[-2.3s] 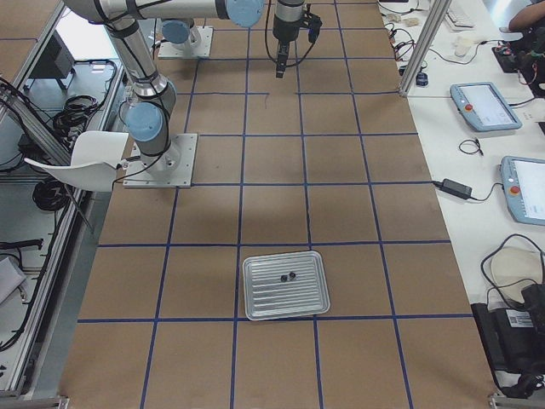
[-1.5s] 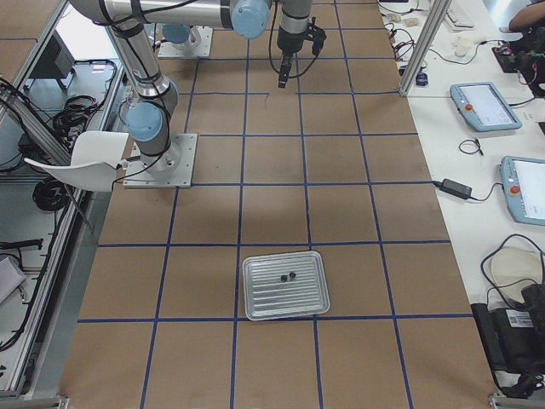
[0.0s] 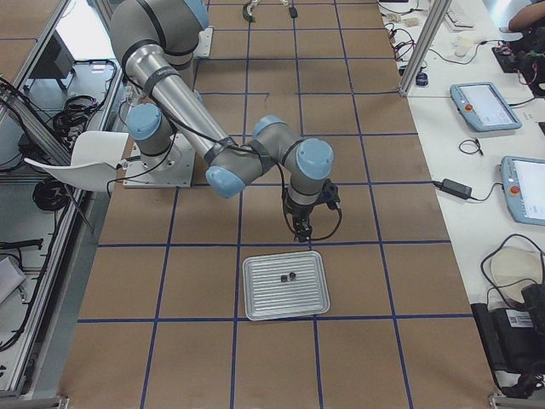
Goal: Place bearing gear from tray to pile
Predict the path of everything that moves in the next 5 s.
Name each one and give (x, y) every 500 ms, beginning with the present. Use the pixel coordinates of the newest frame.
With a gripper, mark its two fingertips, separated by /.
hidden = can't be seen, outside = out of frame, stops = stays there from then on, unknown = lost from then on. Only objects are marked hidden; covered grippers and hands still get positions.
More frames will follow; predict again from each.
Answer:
small black bearing gear: (292, 275) (292, 275) (292, 275) (292, 275) (296, 270) (300, 265) (305, 260) (305, 203) (306, 141) (299, 113) (290, 100)
robot's right gripper: (288, 213)/(297, 239) (285, 248)/(297, 273) (286, 258)/(296, 281) (289, 261)/(299, 282) (289, 264)/(297, 280) (290, 269)/(293, 276) (295, 254)/(298, 261) (317, 190)/(319, 196) (308, 133)/(310, 138) (289, 96)/(290, 100) (281, 84)/(282, 88)

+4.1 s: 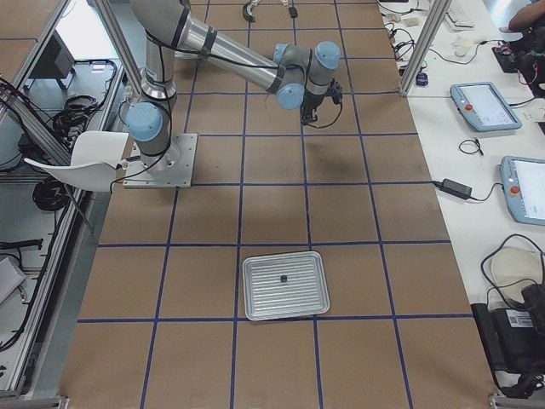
small black bearing gear: (306, 123) (296, 109) (287, 96) (280, 86) hidden hidden hidden (280, 87) (280, 87) (281, 85) (285, 73)
small black bearing gear: (284, 278) (284, 278) (284, 278) (284, 278) (284, 278) (284, 278) (284, 278) (284, 278) (284, 278) (285, 276) (291, 264)
robot's left gripper: outside outside outside outside outside (285, 38)/(287, 49) (279, 66)/(280, 79) (280, 74)/(281, 87) (282, 77)/(283, 90) (281, 82)/(282, 90) (283, 83)/(283, 86)
robot's right gripper: (303, 118)/(304, 123) (286, 91)/(287, 95) (280, 83)/(281, 87) (285, 75)/(288, 86) (310, 97)/(308, 114) (308, 152)/(308, 173) (297, 207)/(299, 232) (291, 250)/(293, 277) (285, 261)/(286, 287) (284, 269)/(285, 286) (280, 276)/(280, 283)

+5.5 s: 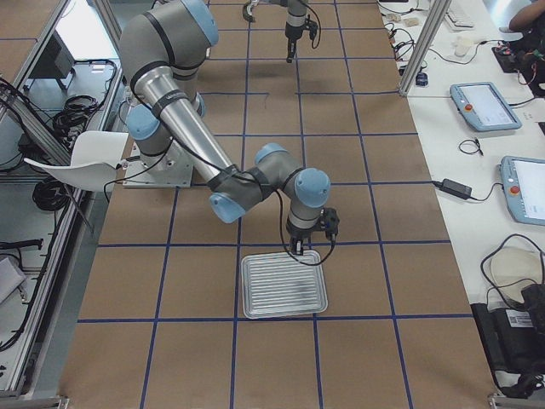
small black bearing gear: (297, 252) (313, 184) (304, 128) (292, 86) (282, 84) stops
robot's left gripper: (290, 58)/(290, 62) (289, 15)/(289, 19) (281, 4)/(280, 6) (280, 7)/(280, 9) outside/(284, 2) outside/(293, 3) (295, 11)/(297, 20) (290, 43)/(293, 53) (284, 68)/(286, 78) (281, 73)/(282, 83) (280, 75)/(281, 85)
robot's right gripper: (293, 244)/(293, 251) (312, 176)/(311, 182) (308, 109)/(306, 113) (290, 80)/(288, 84) (283, 79)/(282, 82) (284, 77)/(280, 84) (305, 76)/(298, 91) (308, 87)/(300, 103) (302, 82)/(293, 99) (300, 78)/(291, 95) (299, 74)/(290, 91)

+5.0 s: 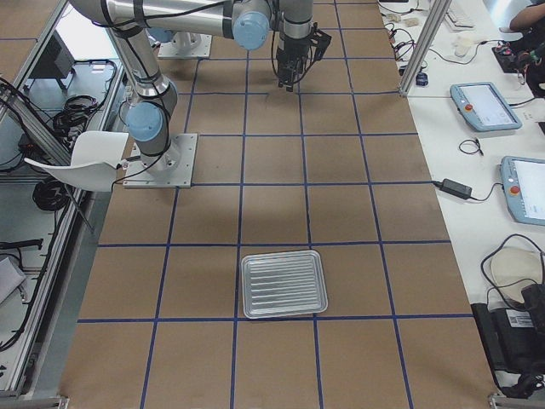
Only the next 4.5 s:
robot's left gripper: (280, 75)/(281, 85) (280, 76)/(281, 85) (281, 79)/(281, 83) (286, 72)/(286, 75) (294, 29)/(294, 31) (283, 10)/(283, 12) (280, 11)/(280, 14) (285, 2)/(284, 9) outside outside/(287, 1)
robot's right gripper: (299, 74)/(290, 91) (299, 74)/(290, 91) (298, 72)/(289, 89) (295, 65)/(288, 82) stops

